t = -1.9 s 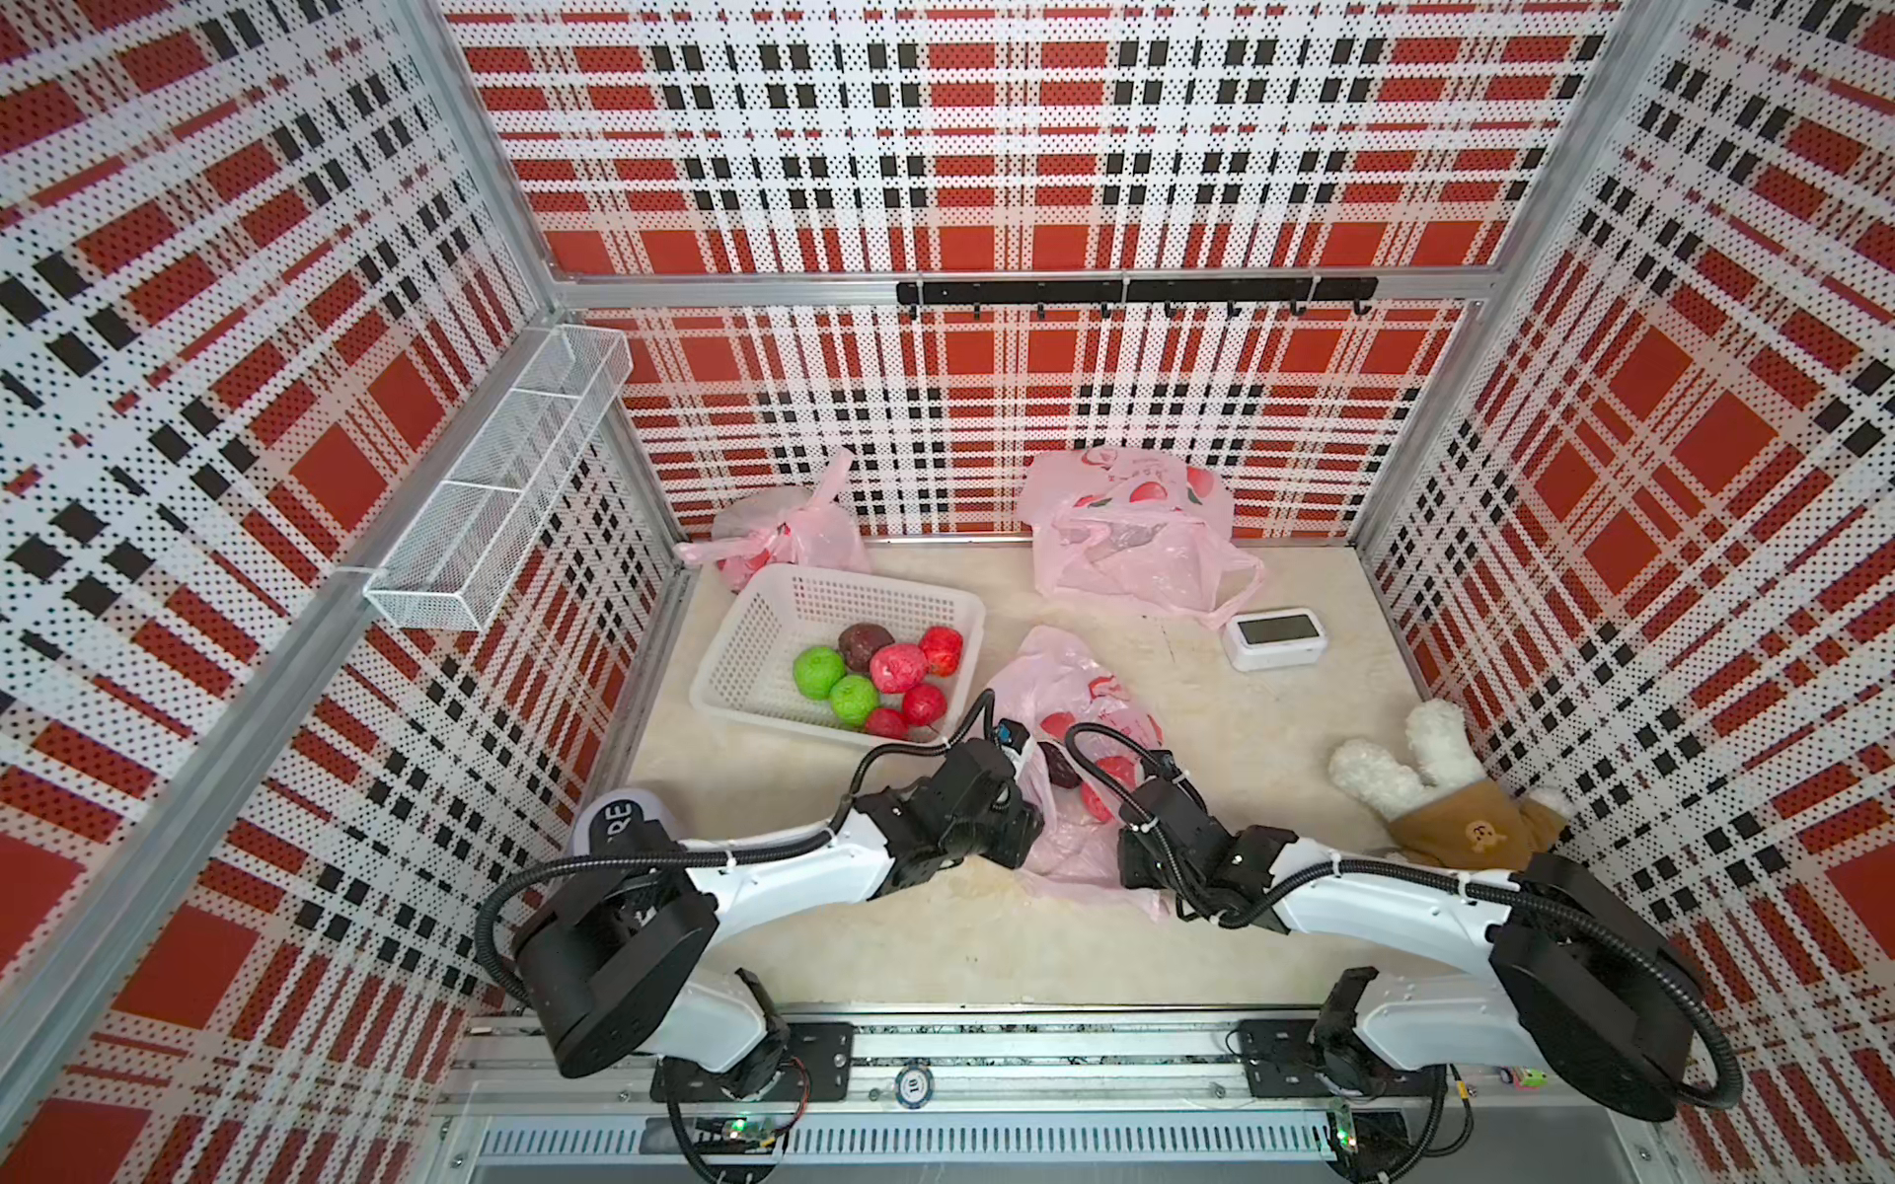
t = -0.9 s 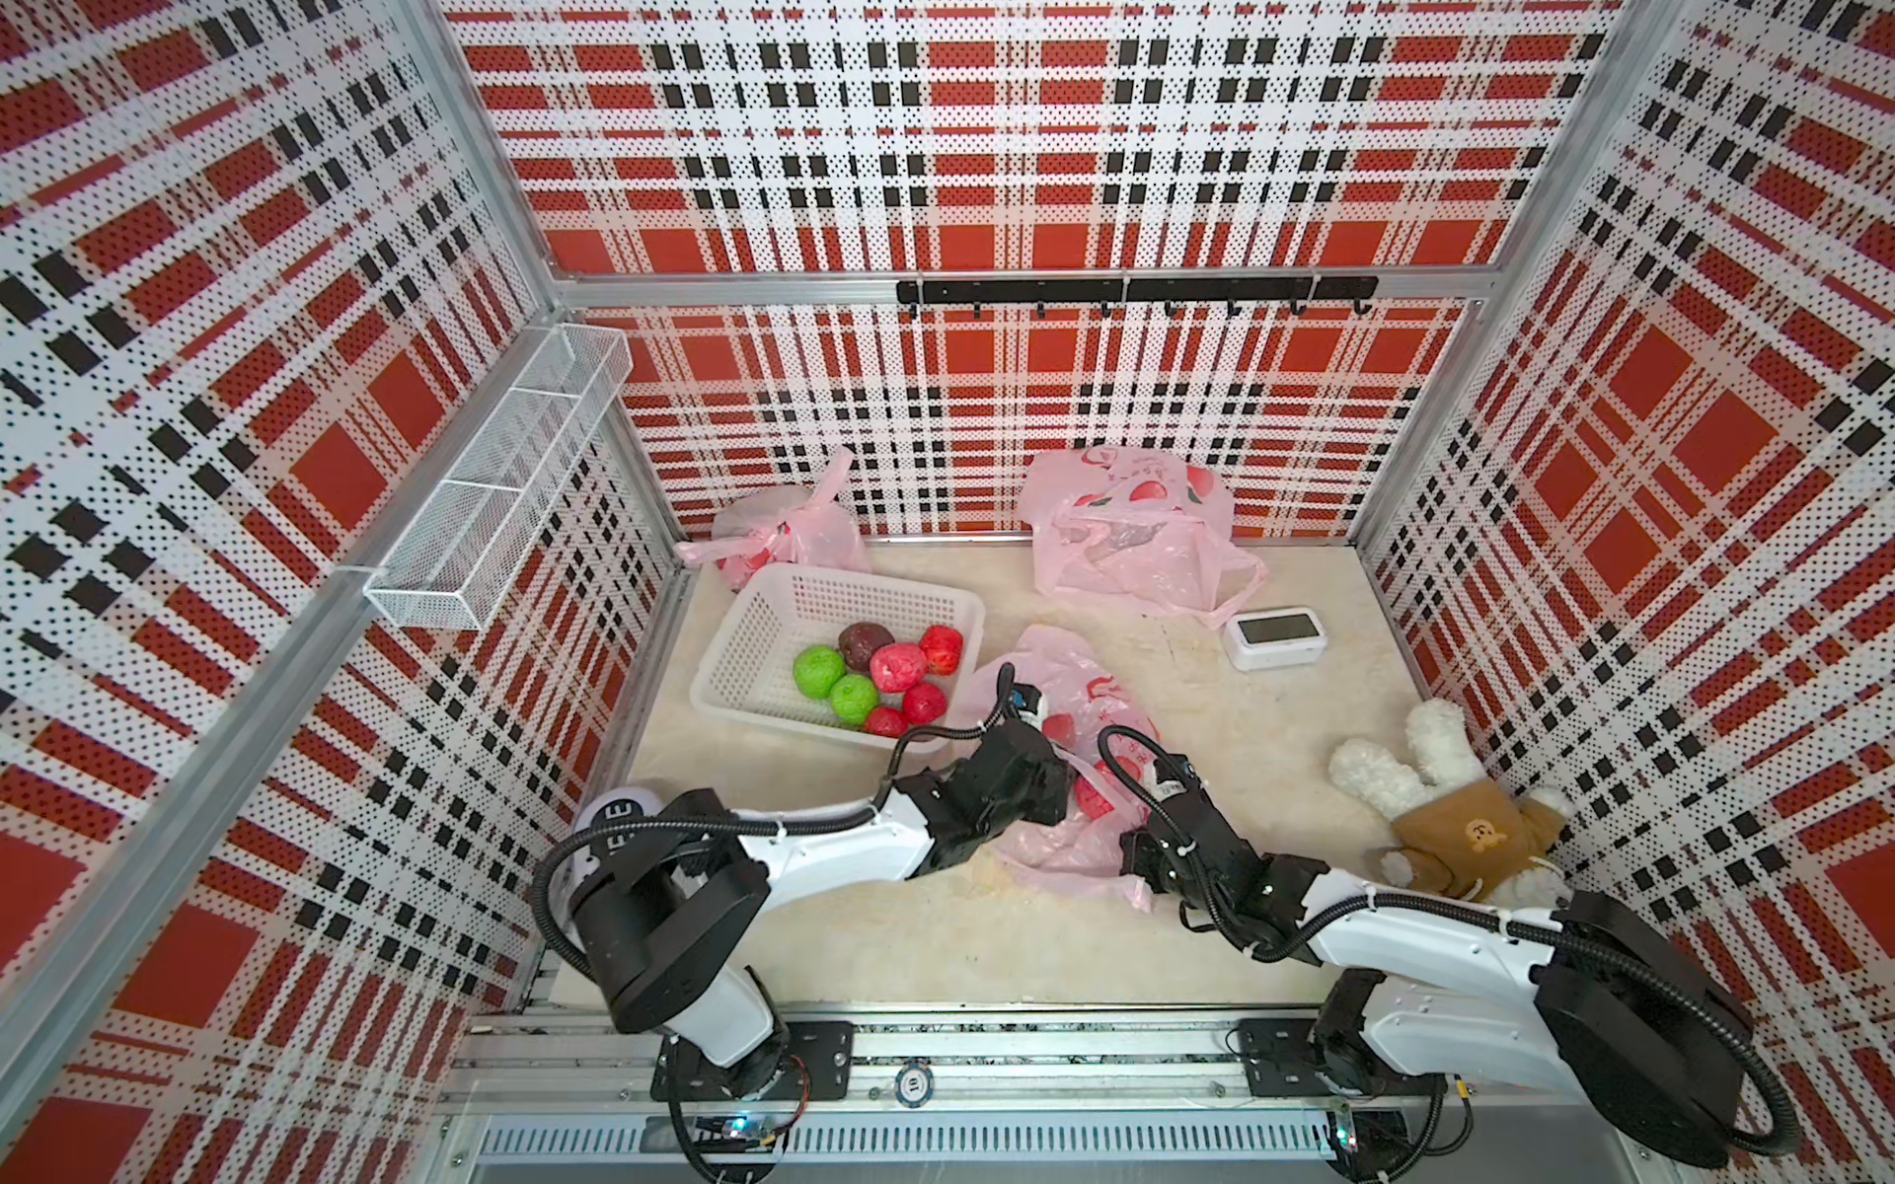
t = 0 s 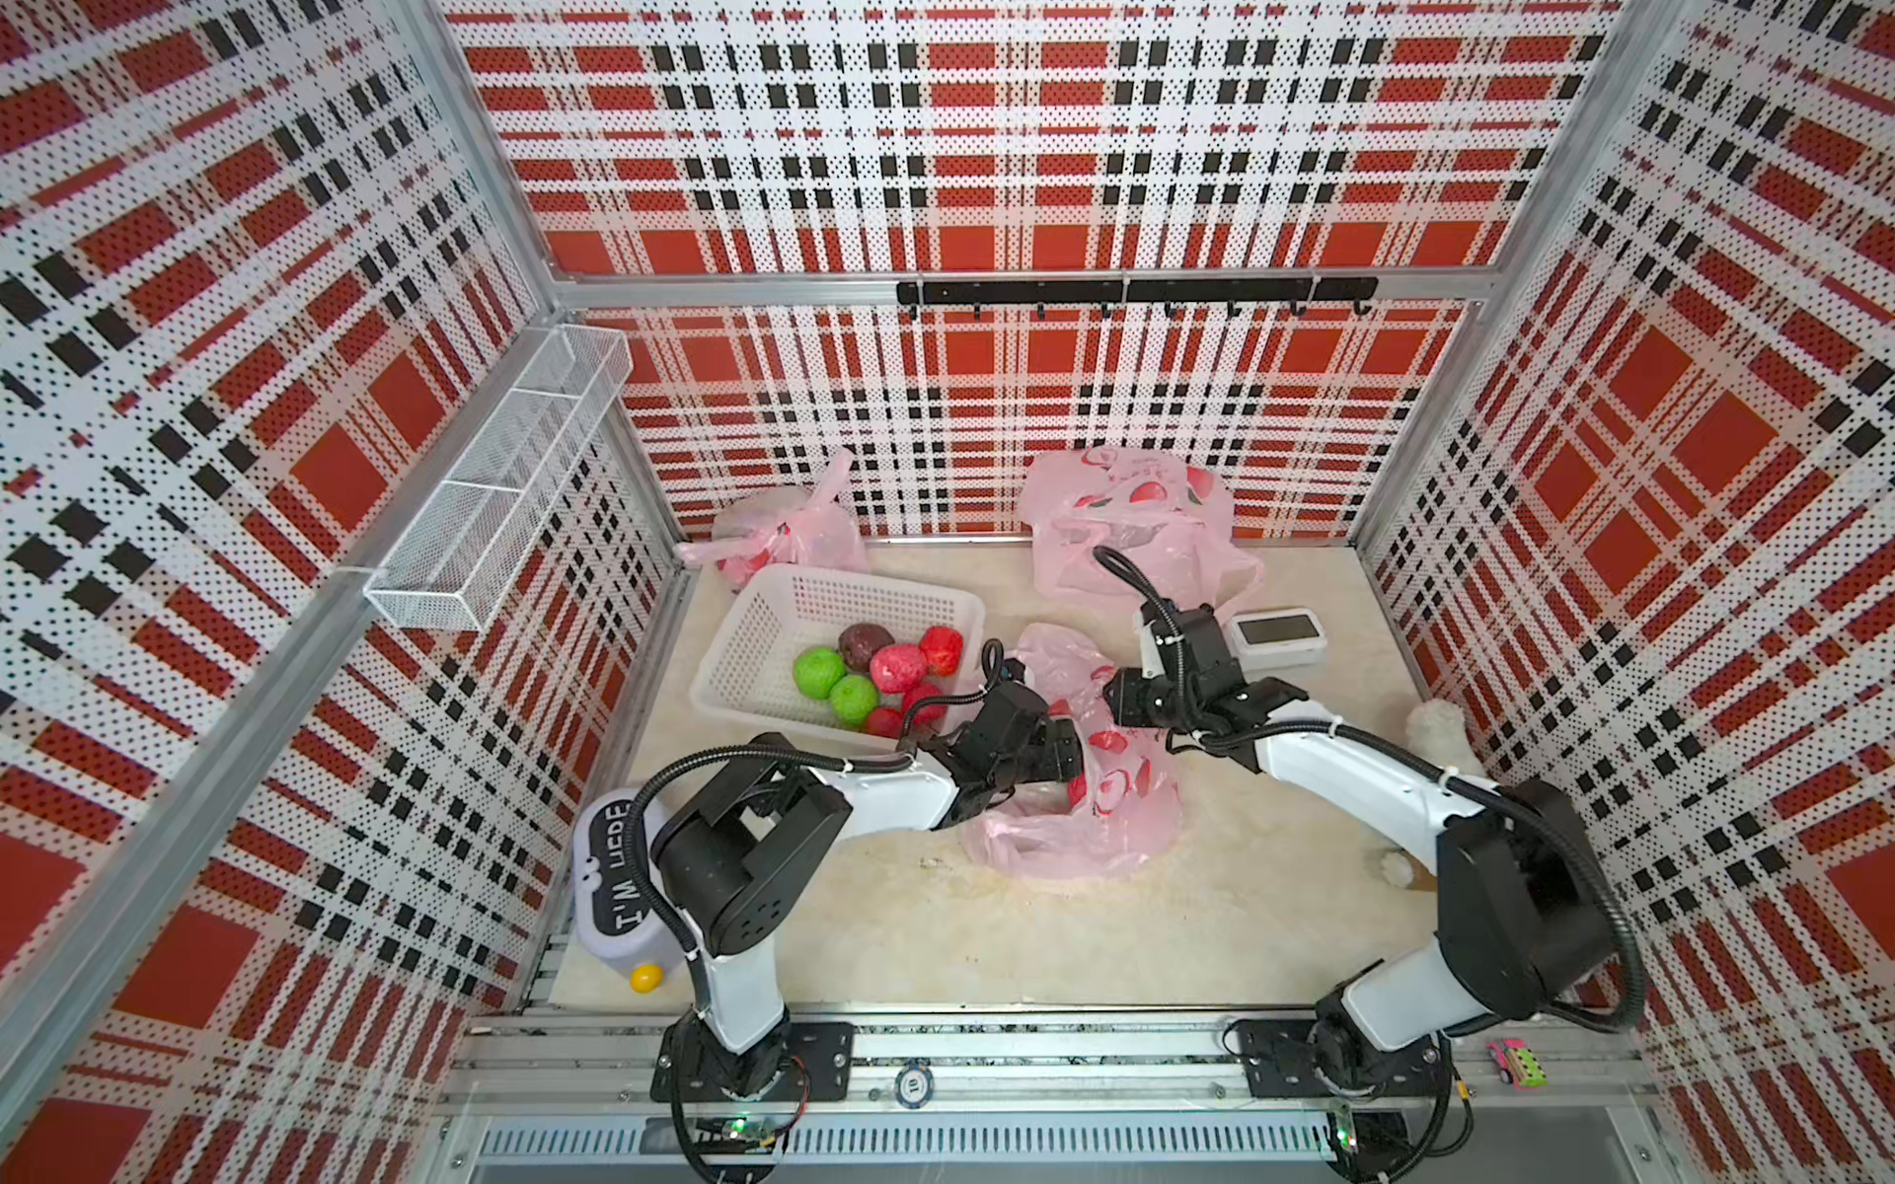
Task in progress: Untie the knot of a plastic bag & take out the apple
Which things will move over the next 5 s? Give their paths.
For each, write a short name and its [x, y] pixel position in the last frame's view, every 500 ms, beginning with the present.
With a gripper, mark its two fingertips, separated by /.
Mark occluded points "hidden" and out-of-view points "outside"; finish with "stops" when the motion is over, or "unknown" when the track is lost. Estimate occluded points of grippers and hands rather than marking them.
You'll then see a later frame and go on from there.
dark purple apple: hidden hidden [1033, 728] [1015, 691] [877, 580] [812, 609] [800, 626] stops
robot's left gripper: [1029, 745]/[1081, 739] [1040, 736]/[1084, 728] [1009, 729]/[1053, 727] [1023, 687]/[1060, 703] [841, 545]/[886, 540] [814, 583]/[859, 578] [786, 556]/[845, 552] [950, 637]/[999, 659] [998, 764]/[1039, 786] [1034, 761]/[1083, 780] [1049, 767]/[1096, 781]
robot's right gripper: [1101, 692]/[1121, 693] [1078, 712]/[1079, 712] [1086, 722]/[1087, 722] [1104, 700]/[1105, 700] [1043, 716]/[1094, 700] [1036, 810]/[1085, 791] [1127, 856]/[1177, 851] [1156, 821]/[1201, 829] [1119, 794]/[1133, 794] [1110, 803]/[1118, 803] [1096, 792]/[1097, 792]

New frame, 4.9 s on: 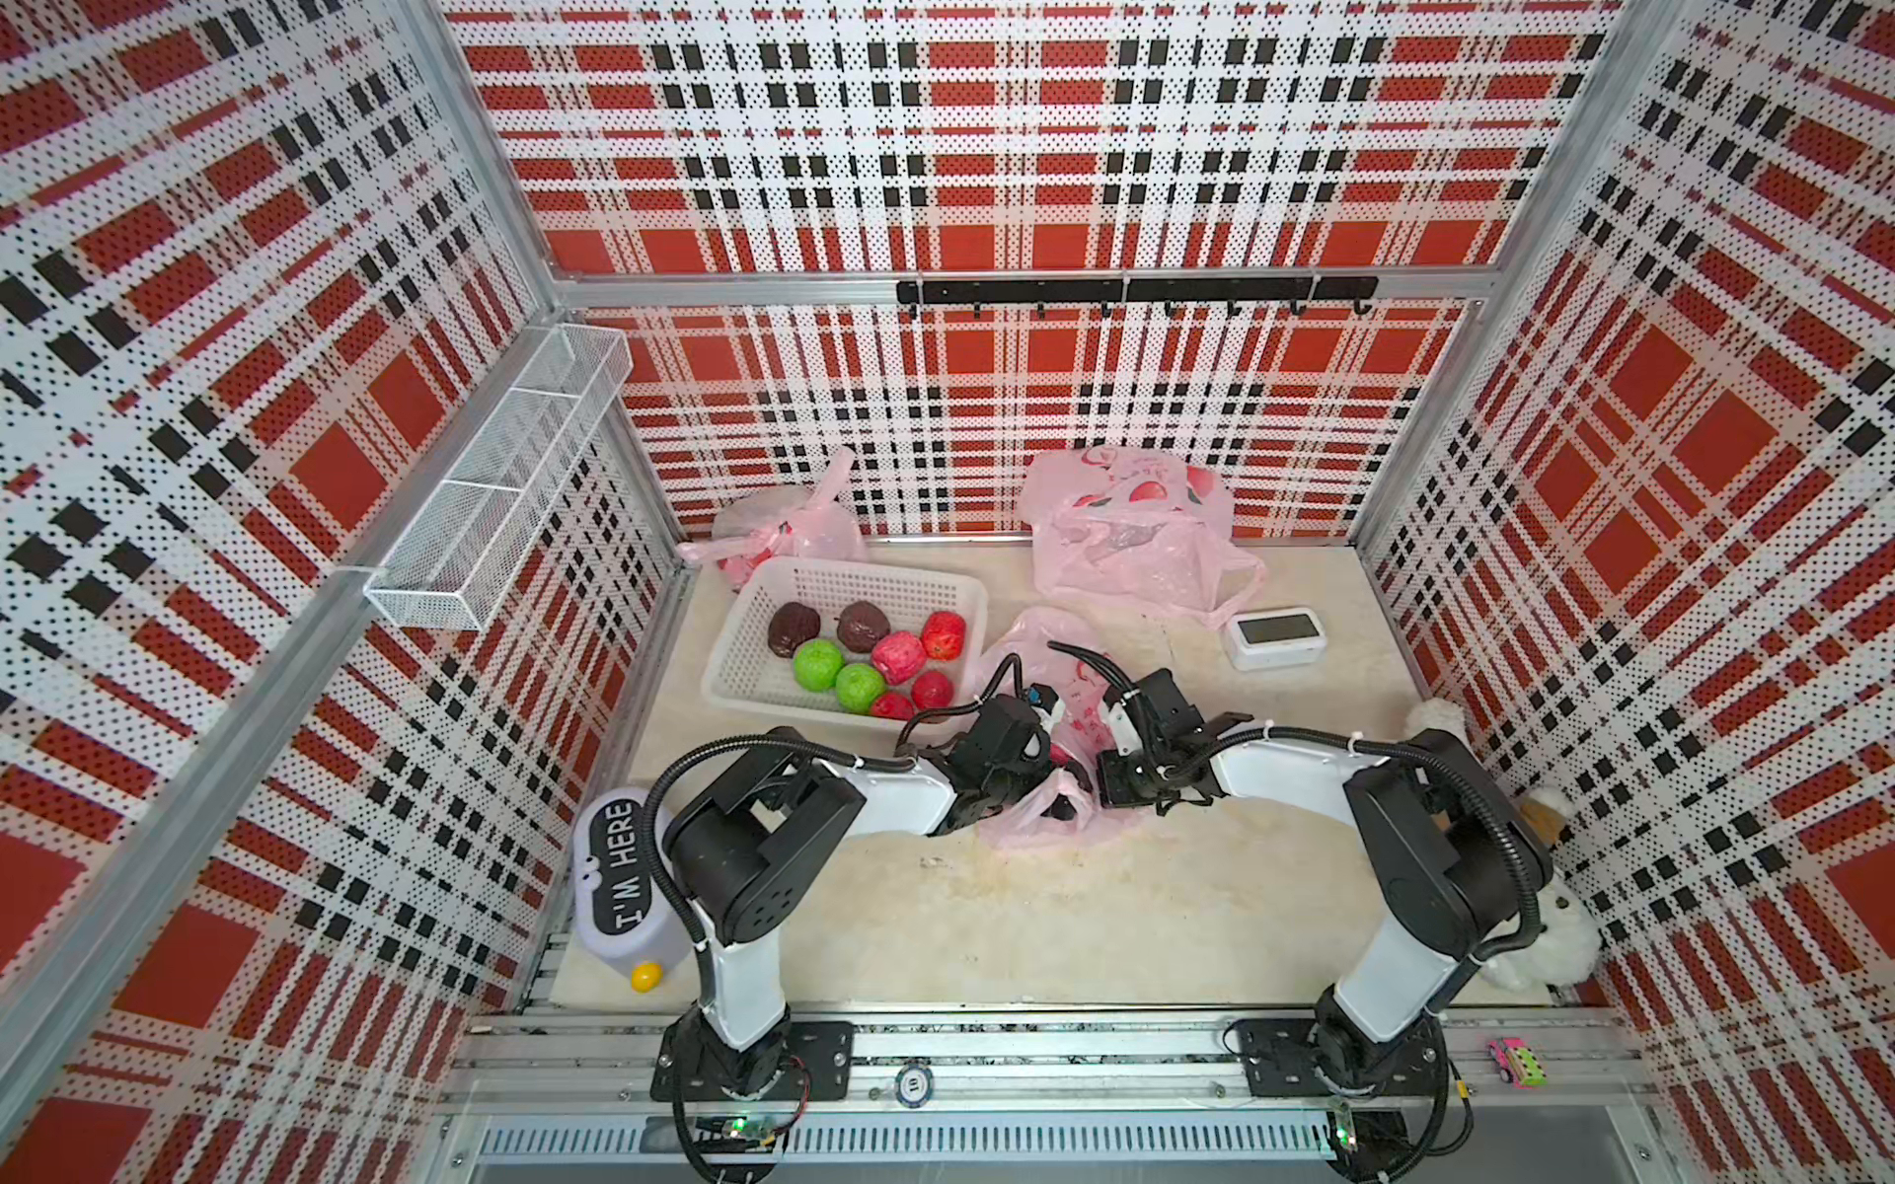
red apple: hidden hidden hidden hidden [1054, 734] [989, 657] [794, 604] [779, 659] [773, 681] stops
robot's left gripper: [1045, 772]/[1093, 788] [1040, 742]/[1088, 751] [1035, 734]/[1083, 742] [1044, 743]/[1091, 749] [1034, 748]/[1075, 750] [969, 661]/[1009, 663] [785, 591]/[831, 585] [745, 634]/[806, 632] [884, 650]/[937, 664] [967, 786]/[1009, 812] [977, 772]/[1022, 796]
robot's right gripper: [1097, 793]/[1099, 793] [1110, 798]/[1115, 798] [1100, 709]/[1109, 707] [1087, 748]/[1090, 748] [1087, 751]/[1091, 750] [1098, 720]/[1107, 718] [1117, 689]/[1158, 684] [1131, 694]/[1177, 693] [1099, 676]/[1144, 675] [1096, 663]/[1096, 663] [1068, 639]/[1073, 637]

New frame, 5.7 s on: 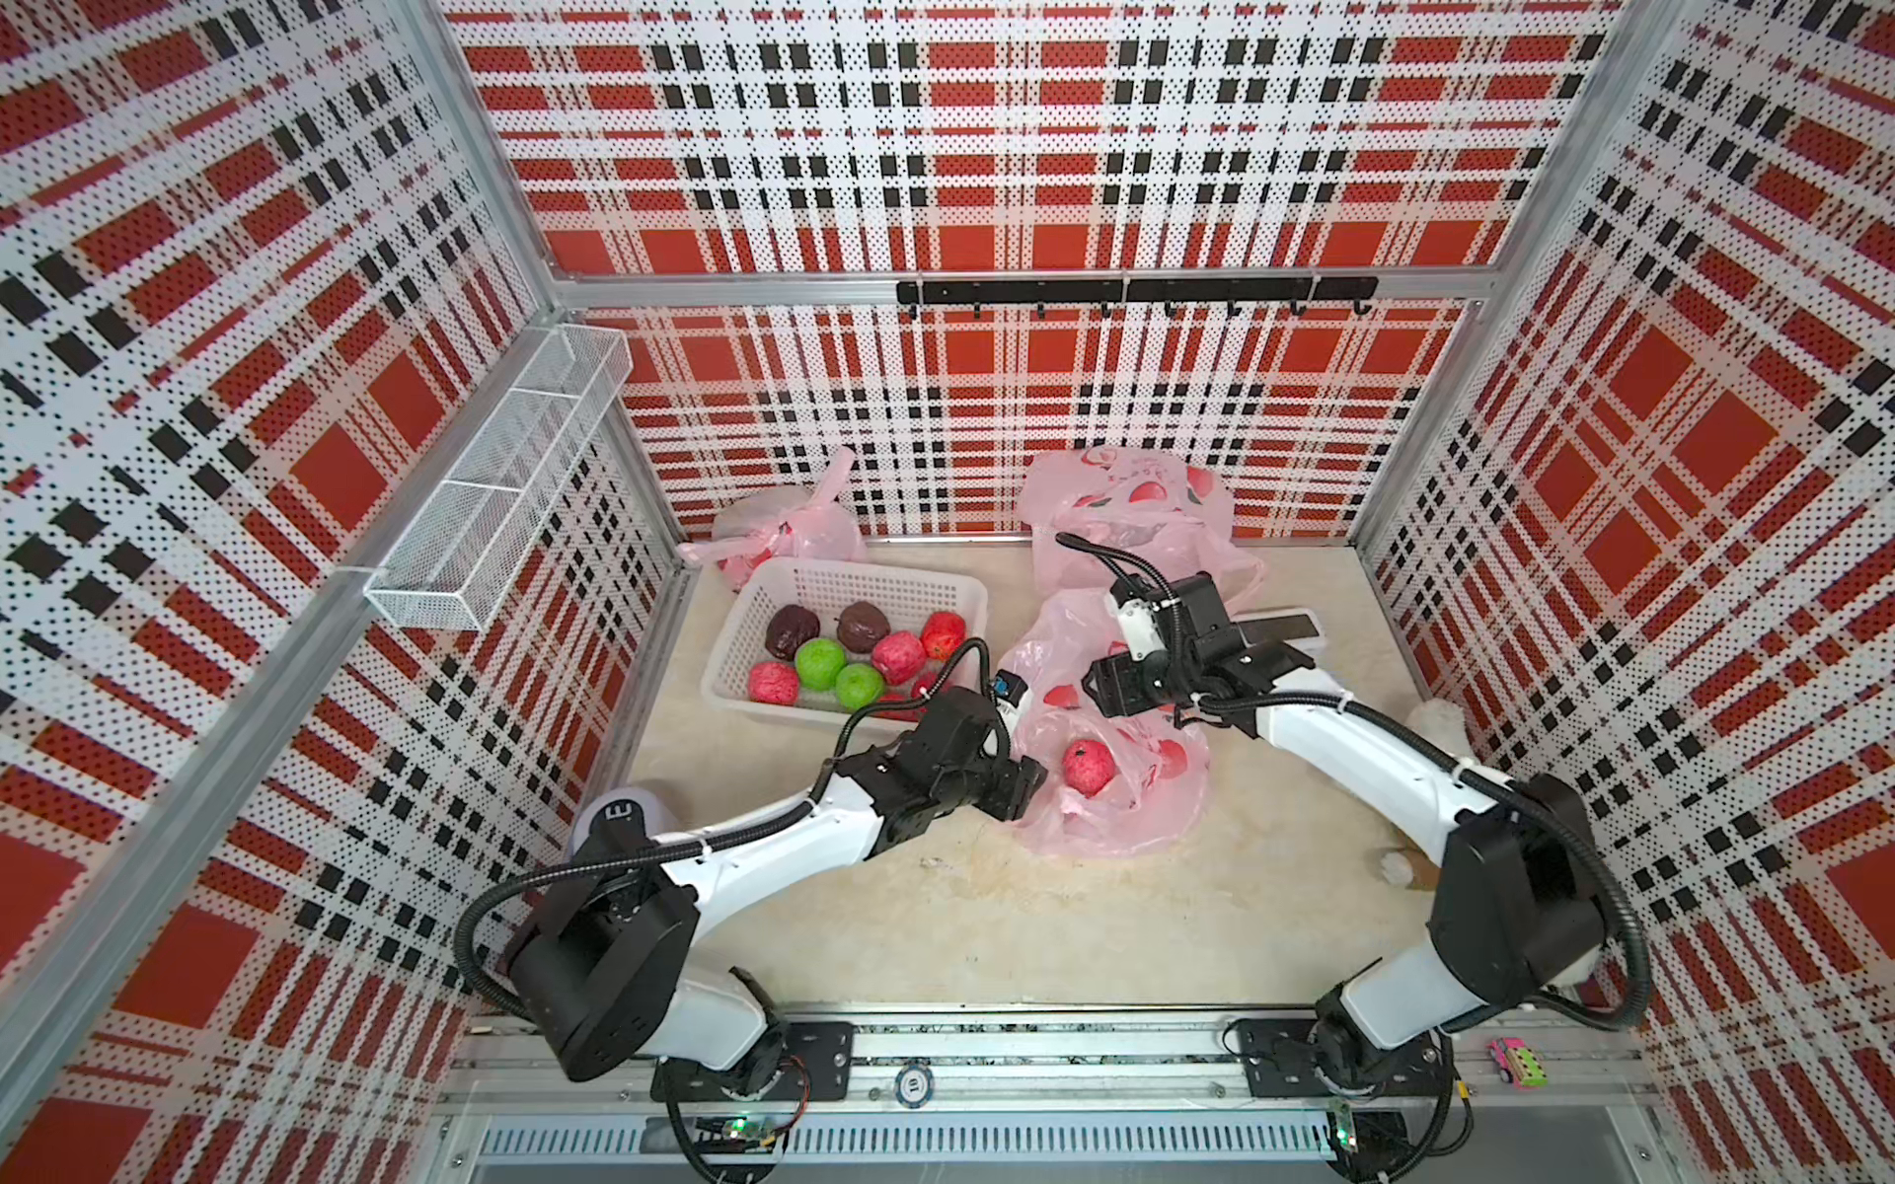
pink plastic bag: [1102, 737] [1111, 757] [1113, 763] [1122, 757] [1134, 749] [1203, 739] [1226, 733] stops
red apple: [1087, 767] [1089, 781] [1094, 775] [1084, 765] [1069, 755] [1079, 708] [968, 634] [832, 609] [893, 611] [932, 644] [936, 651]
robot's left gripper: [1005, 755]/[1044, 775] [1052, 742]/[1084, 764] [1062, 770]/[1108, 804] [1074, 754]/[1118, 781] [1062, 735]/[1098, 758] [1074, 686]/[1112, 713] [947, 610]/[989, 626] [786, 605]/[829, 599] [852, 591]/[898, 593] [888, 569]/[939, 580] [840, 528]/[895, 536]
robot's right gripper: [1082, 686]/[1126, 672] [1112, 738]/[1157, 730] [1125, 762]/[1156, 758] [1113, 769]/[1133, 766] [1173, 757]/[1177, 757] [1265, 756]/[1271, 758] [1287, 750]/[1296, 753] [1278, 687]/[1329, 706] [1250, 669]/[1296, 679] [1198, 676]/[1242, 681] [1121, 673]/[1162, 672]

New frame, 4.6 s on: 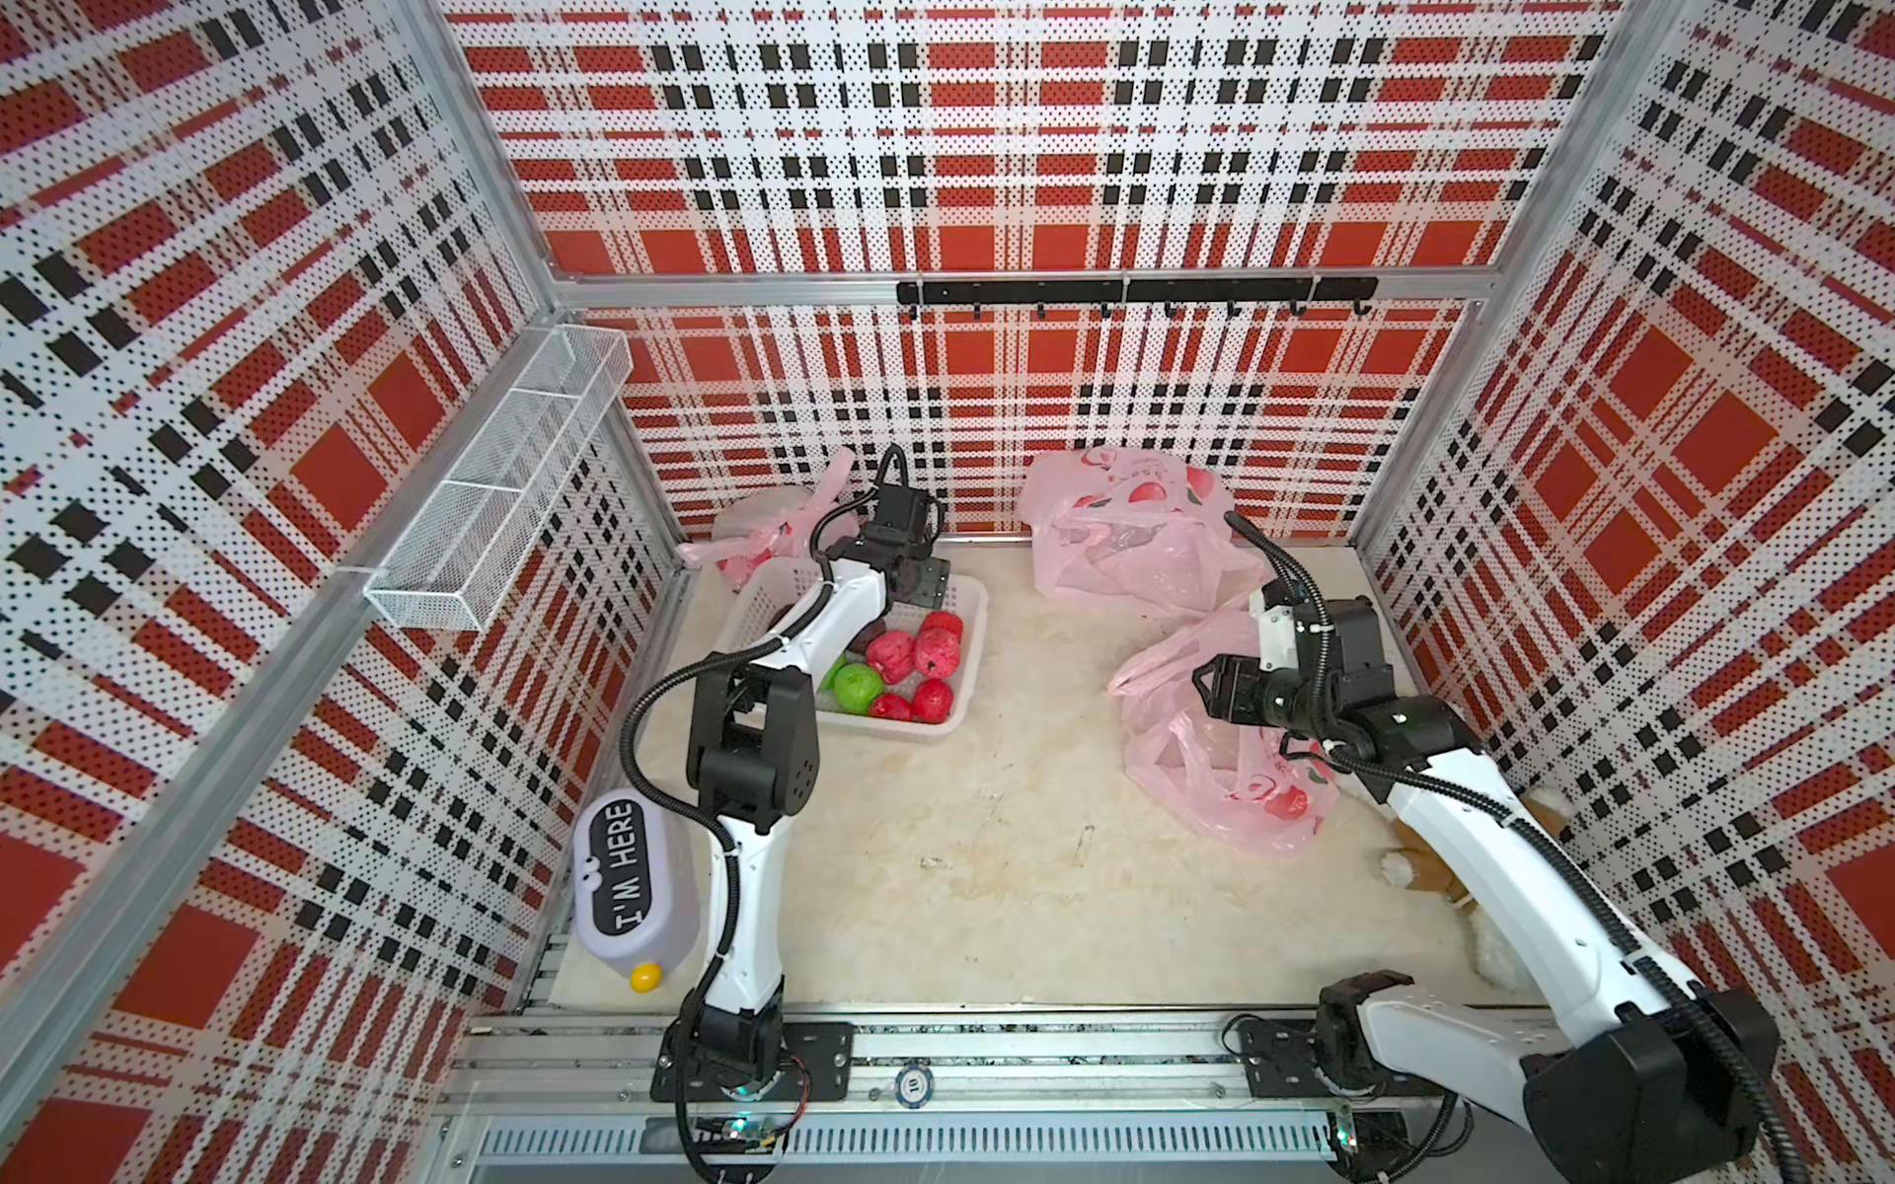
pink plastic bag: [788, 536] [788, 536] [788, 536] [800, 527] [823, 490] [870, 449] [978, 509] [1069, 702] [1059, 793] [1062, 813] [1077, 837]
robot's left gripper: [886, 571]/[937, 583] [801, 505]/[864, 510] [767, 496]/[832, 492] [780, 532]/[828, 521] [816, 498]/[818, 498] [833, 380]/[835, 380] [948, 456]/[950, 457] [1019, 630]/[1050, 650] [943, 660]/[981, 674] [1012, 732]/[1039, 741] [985, 725]/[1021, 739]
robot's right gripper: [1192, 676]/[1235, 680] [1095, 674]/[1136, 670] [1030, 682]/[1069, 674] [1023, 681]/[1062, 673] [1029, 674]/[1067, 666] [1061, 682]/[1099, 675] [1096, 728]/[1133, 723] [1115, 741]/[1154, 737] [1083, 736]/[1128, 732] [1066, 775]/[1080, 772] [1130, 822]/[1131, 822]

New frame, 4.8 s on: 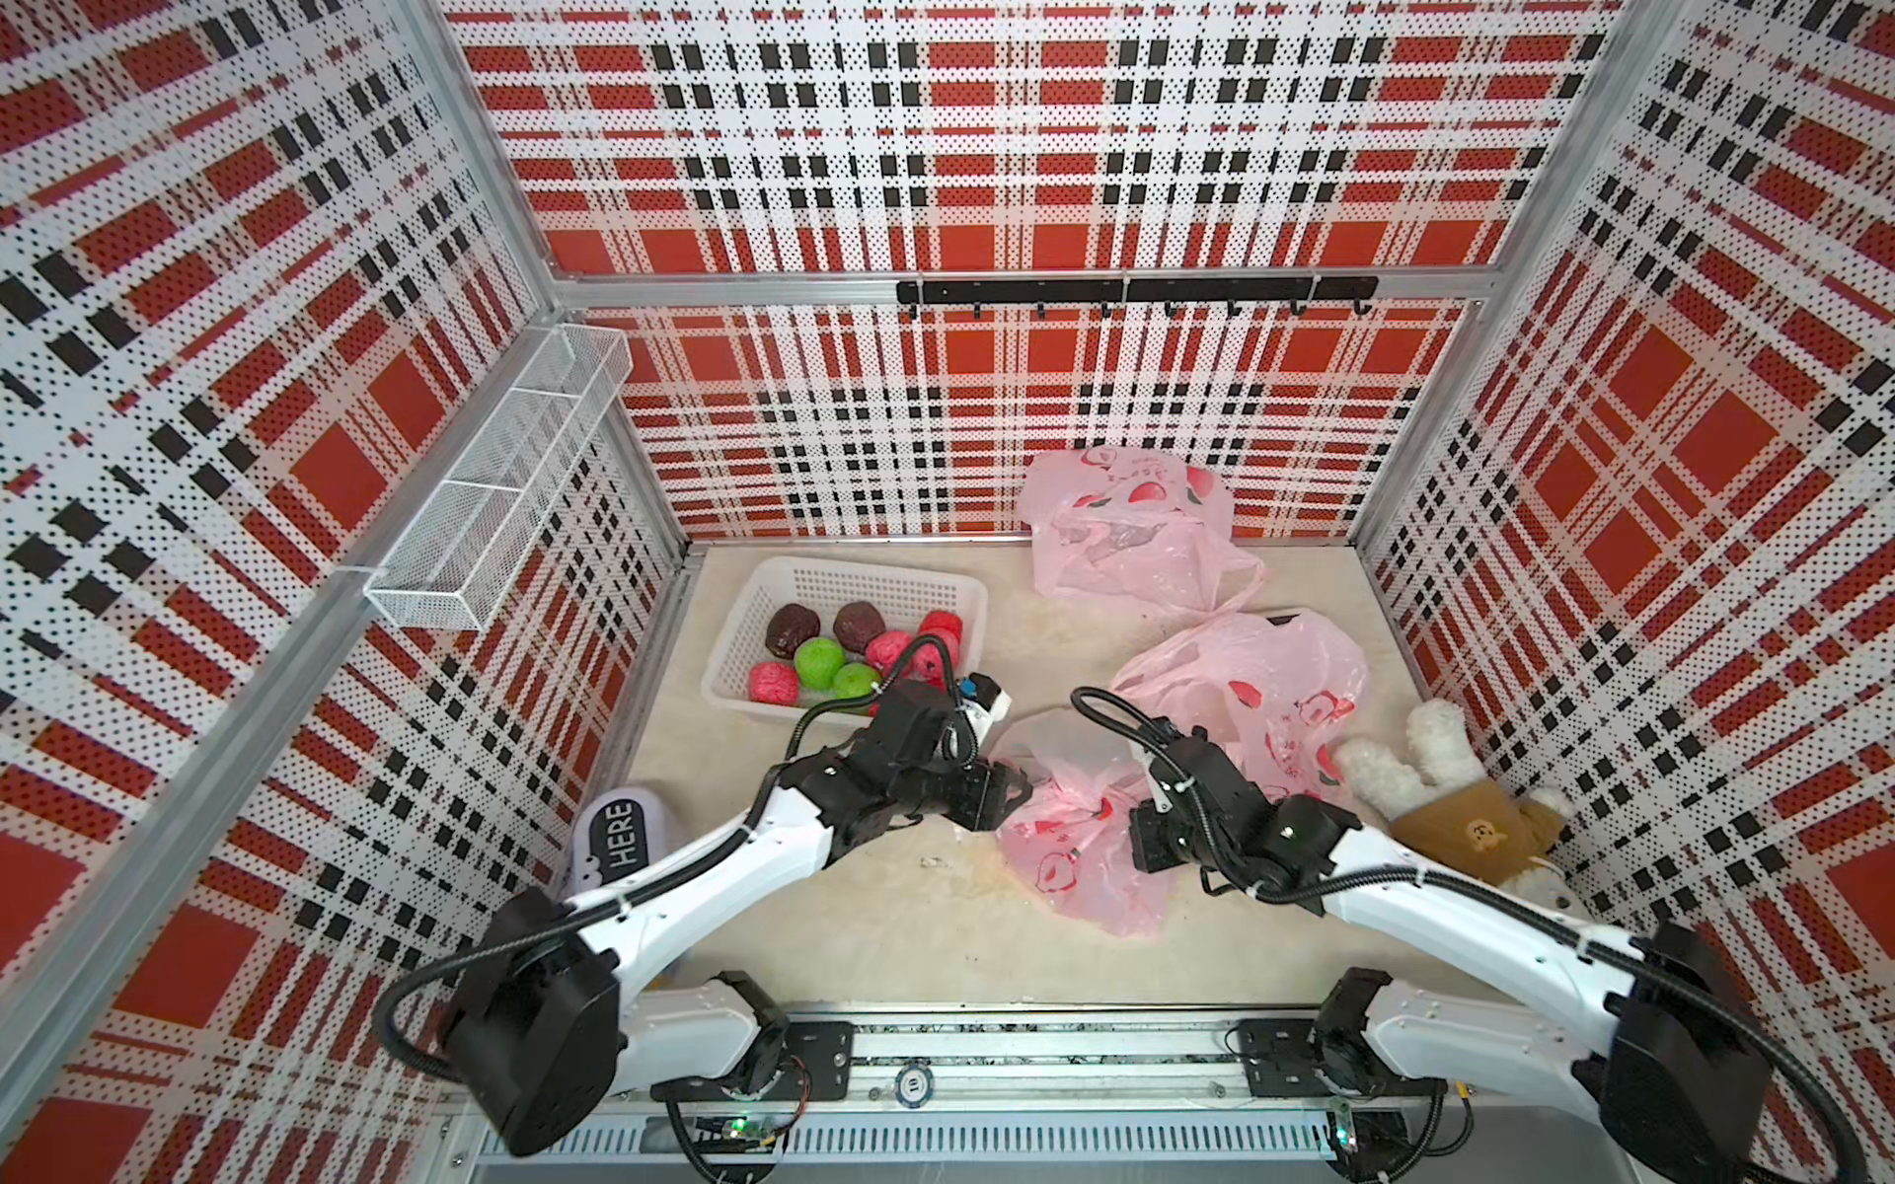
pink plastic bag: [1078, 835] [1075, 841] [1060, 819] [1045, 797] [1032, 777] [1019, 758] [1012, 745] [1024, 755] [1022, 744] [1030, 755] [1039, 777]
green apple: hidden hidden hidden hidden hidden hidden hidden [1022, 746] [1024, 737] [1023, 761] [1022, 798]
robot's left gripper: [1000, 777]/[1030, 791] [1034, 734]/[1071, 751] [1081, 774]/[1082, 774] [964, 726]/[965, 726] [905, 750]/[907, 750] [874, 773]/[904, 772] [938, 688]/[972, 692] [936, 831]/[954, 836] [945, 736]/[957, 740] [1036, 749]/[1063, 761] [967, 849]/[1003, 864]
robot's right gripper: [1129, 822]/[1130, 822] [1127, 820]/[1128, 819] [1124, 815]/[1125, 814] [1158, 769]/[1159, 769] [1146, 690]/[1146, 690] [1092, 630]/[1128, 629] [1021, 689]/[1066, 682] [1064, 715]/[1064, 715] [1069, 670]/[1070, 670] [1086, 719]/[1087, 719] [1105, 768]/[1105, 768]

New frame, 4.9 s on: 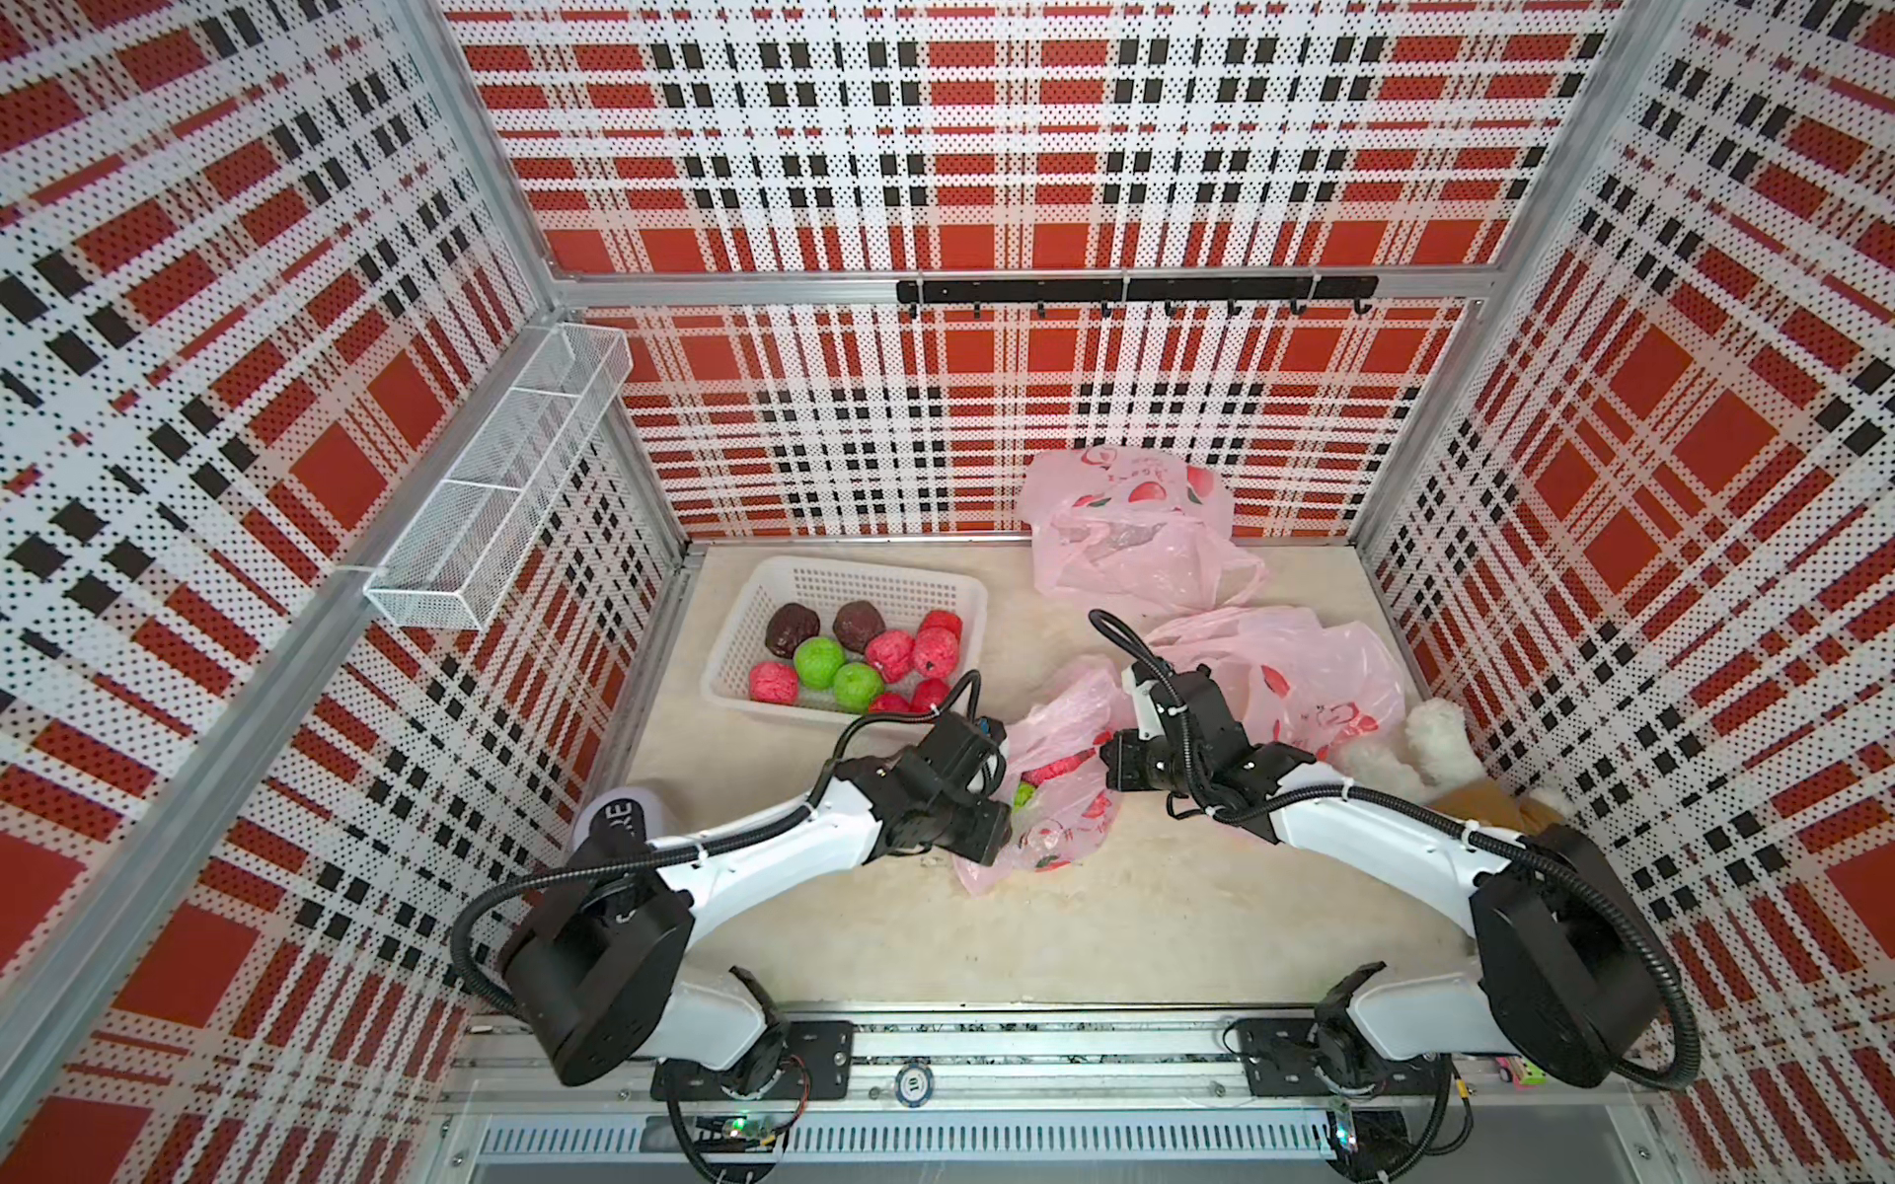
green apple: [1022, 793] [1024, 811] [1024, 812] hidden hidden hidden hidden hidden [911, 672] [848, 638] hidden
robot's left gripper: [974, 824]/[1010, 839] [967, 860]/[1003, 875] [1019, 806]/[1037, 819] [1033, 808]/[1063, 826] [1004, 778]/[1053, 804] [977, 784]/[1028, 819] [1003, 785]/[1046, 812] [990, 750]/[1035, 780] [893, 664]/[942, 681] [801, 605]/[849, 599] [795, 595]/[853, 593]
robot's right gripper: [1102, 753]/[1103, 753] [1093, 805]/[1127, 798] [1072, 803]/[1118, 793] [1062, 829]/[1106, 827] [1078, 846]/[1083, 846] [1076, 844]/[1081, 844] [1071, 842]/[1074, 841] [1080, 836]/[1083, 835] [1083, 807]/[1111, 803] [1081, 794]/[1120, 787] [1060, 797]/[1103, 788]

